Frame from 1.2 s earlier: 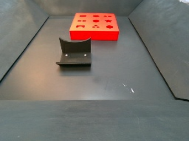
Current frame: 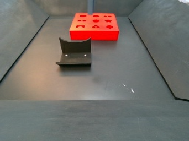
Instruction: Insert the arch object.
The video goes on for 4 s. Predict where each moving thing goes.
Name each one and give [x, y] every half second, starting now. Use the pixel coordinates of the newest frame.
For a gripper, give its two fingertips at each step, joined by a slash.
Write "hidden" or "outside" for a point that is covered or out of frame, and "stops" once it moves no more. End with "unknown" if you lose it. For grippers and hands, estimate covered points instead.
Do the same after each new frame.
blue-grey arch peg: [91, 2] [86, 8] [83, 12] [82, 14] [81, 14] [79, 13] [78, 13] [79, 14] [80, 15]
robot gripper: outside [88, 6]/[85, 5] [84, 11]/[83, 9] [83, 12]/[82, 11] [81, 13]/[81, 11] [79, 12]/[80, 11] [78, 12]/[78, 10] [78, 13]/[79, 11] [79, 14]/[80, 12]

